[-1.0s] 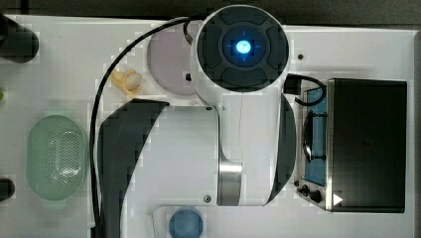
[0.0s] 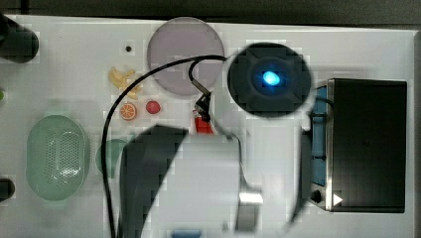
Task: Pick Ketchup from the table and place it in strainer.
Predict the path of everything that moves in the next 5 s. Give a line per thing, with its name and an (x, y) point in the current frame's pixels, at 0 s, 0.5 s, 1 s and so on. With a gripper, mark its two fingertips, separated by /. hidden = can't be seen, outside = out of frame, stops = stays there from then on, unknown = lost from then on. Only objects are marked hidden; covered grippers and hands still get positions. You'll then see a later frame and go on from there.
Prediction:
red ketchup bottle: (206, 136) (206, 136) (206, 136) (206, 136) (207, 134) (208, 125) (207, 107) (139, 102) (80, 135) (64, 159) (61, 162)
gripper: (248, 144)/(212, 117) (232, 149)/(199, 141) (231, 139)/(200, 140) (228, 141)/(201, 143) (219, 148)/(199, 151) (222, 139)/(202, 142) (227, 131)/(201, 134) (143, 123)/(114, 124) (58, 167)/(30, 168) (54, 183)/(19, 179) (88, 171)/(56, 160)

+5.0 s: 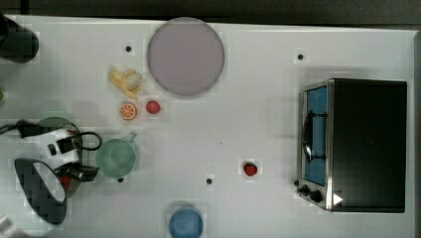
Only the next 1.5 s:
gripper: (92, 170)/(59, 157) (175, 136)/(142, 102) (260, 161)/(239, 119) (240, 160)/(217, 121)

